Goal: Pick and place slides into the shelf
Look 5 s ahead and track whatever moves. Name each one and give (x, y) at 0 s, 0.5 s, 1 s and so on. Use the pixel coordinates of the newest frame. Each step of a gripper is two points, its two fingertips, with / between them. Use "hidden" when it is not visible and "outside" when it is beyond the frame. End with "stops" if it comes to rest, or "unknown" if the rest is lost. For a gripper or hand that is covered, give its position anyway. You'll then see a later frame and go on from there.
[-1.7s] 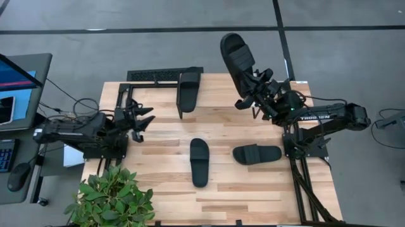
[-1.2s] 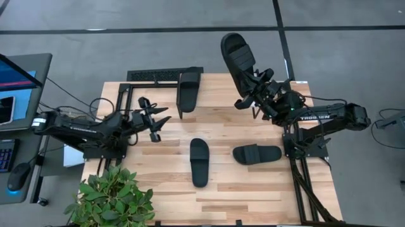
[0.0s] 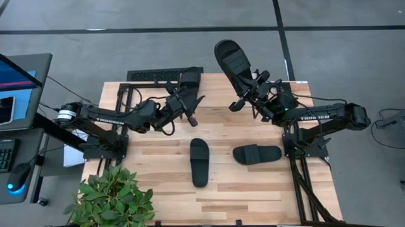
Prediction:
black slide sandal: (236, 69) (238, 68) (241, 66) (230, 69) (217, 74) (214, 78) (213, 82) (211, 87) (209, 93) (209, 96) (208, 100)
robot's left gripper: (200, 88)/(205, 95) (212, 99)/(216, 105) (218, 101)/(222, 108) (222, 104)/(225, 112) (221, 103)/(224, 110) (221, 105)/(225, 112) (222, 108)/(225, 116) (223, 110)/(225, 118) (223, 113)/(225, 121) (222, 110)/(224, 120) (221, 108)/(224, 119)
robot's right gripper: (233, 74)/(233, 74) (240, 69)/(240, 69) (240, 70)/(240, 70) (233, 77)/(233, 77) (216, 84)/(216, 84) (212, 88)/(212, 88) (216, 93)/(216, 93) (217, 98)/(217, 98) (217, 105)/(217, 105) (216, 106)/(216, 106) (213, 111)/(213, 111)

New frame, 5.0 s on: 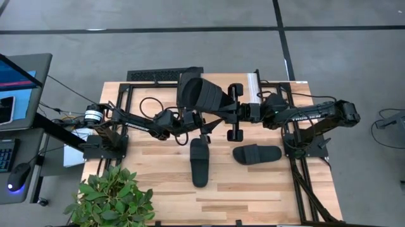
black slide sandal: (208, 100) (207, 102) (206, 104) (206, 104) (206, 105) (208, 98) (211, 86) (214, 74) (215, 75) (217, 75) (218, 76)
robot's left gripper: (221, 108)/(224, 119) (220, 107)/(223, 118) (221, 108)/(223, 116) (221, 110)/(222, 114) (218, 107)/(223, 116) (218, 107)/(223, 117) (219, 108)/(224, 118) (218, 106)/(223, 115) (217, 106)/(222, 114) (208, 101)/(212, 112) (203, 97)/(203, 107)
robot's right gripper: (213, 111)/(213, 111) (212, 115)/(212, 115) (212, 116)/(212, 116) (212, 117)/(212, 117) (212, 117)/(212, 117) (214, 115)/(214, 115) (219, 99)/(219, 99) (213, 84)/(213, 84) (210, 86)/(210, 86) (212, 90)/(212, 90) (223, 90)/(223, 90)

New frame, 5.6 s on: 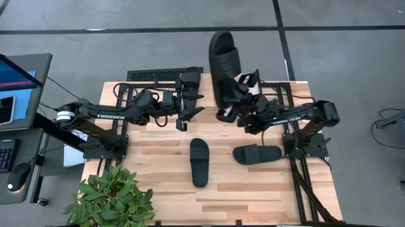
black slide sandal: (225, 69) (220, 73) (218, 83) (218, 91) (218, 99) (216, 104) (216, 104) (214, 103) (211, 100) (208, 95) (208, 86)
robot's left gripper: (204, 97)/(205, 107) (207, 102)/(208, 113) (199, 95)/(200, 106) (185, 76)/(188, 86) (193, 74)/(196, 84) (198, 82)/(200, 92) (198, 86)/(199, 94) (197, 87)/(197, 88) (196, 85)/(196, 87) (192, 83)/(192, 84) (193, 71)/(194, 73)
robot's right gripper: (227, 76)/(227, 76) (223, 81)/(223, 81) (219, 92)/(219, 92) (216, 106)/(216, 106) (212, 110)/(212, 110) (210, 115)/(210, 115) (210, 113)/(210, 113) (207, 114)/(207, 114) (212, 105)/(217, 98) (224, 100)/(230, 93) (241, 91)/(251, 84)

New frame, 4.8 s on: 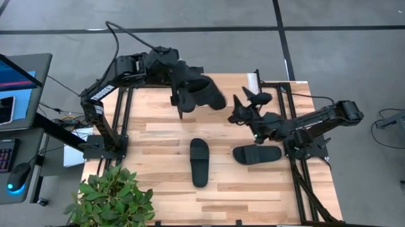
black slide sandal: (206, 92) (210, 73) (201, 97) (205, 100) (208, 96) (205, 95) (204, 94) (203, 93) (202, 92) (198, 97) (197, 97)
robot's left gripper: (191, 79)/(191, 81) (194, 62)/(195, 64) (187, 84)/(187, 86) (197, 88)/(197, 89) (200, 80)/(200, 82) (195, 78)/(195, 80) (197, 76)/(197, 77) (196, 76)/(196, 78) (193, 76)/(193, 78) (188, 82)/(188, 84) (190, 81)/(190, 83)
robot's right gripper: (235, 94)/(243, 87) (253, 86)/(263, 80) (254, 86)/(264, 81) (252, 89)/(263, 84) stops

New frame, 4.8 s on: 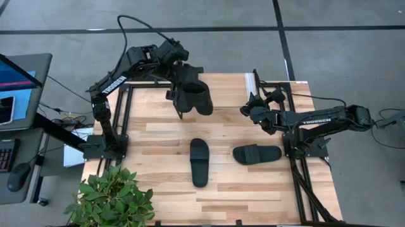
black slide sandal: (197, 97) (197, 97) (201, 96) (202, 95) (204, 93) (206, 93) (208, 93) (208, 93) (209, 91) (212, 92) (213, 93)
robot's left gripper: (190, 81)/(190, 83) (191, 81)/(190, 82) (194, 80)/(193, 82) (194, 75)/(194, 77) (198, 72)/(198, 74) (201, 70)/(201, 72) (202, 68)/(202, 70) (203, 69)/(203, 71) (203, 64)/(202, 70) (206, 56)/(206, 64) (207, 55)/(208, 63)

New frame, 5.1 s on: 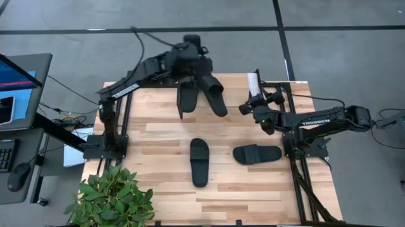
robot's left gripper: (208, 52)/(208, 60) (146, 37)/(152, 45) (131, 63)/(131, 63) (126, 69)/(126, 69) (129, 73)/(129, 73) (141, 81)/(141, 81) (178, 85)/(178, 85) (191, 84)/(191, 84) (189, 82)/(189, 82) (172, 78)/(172, 78) (162, 81)/(162, 81)
robot's right gripper: (250, 91)/(260, 87) (246, 80)/(257, 76) (231, 85)/(240, 76) (231, 86)/(239, 79) (225, 91)/(225, 91) (211, 94)/(211, 94) (221, 87)/(221, 87) (228, 92)/(228, 92) (228, 92)/(230, 88) (228, 90)/(230, 86) (224, 93)/(227, 85)

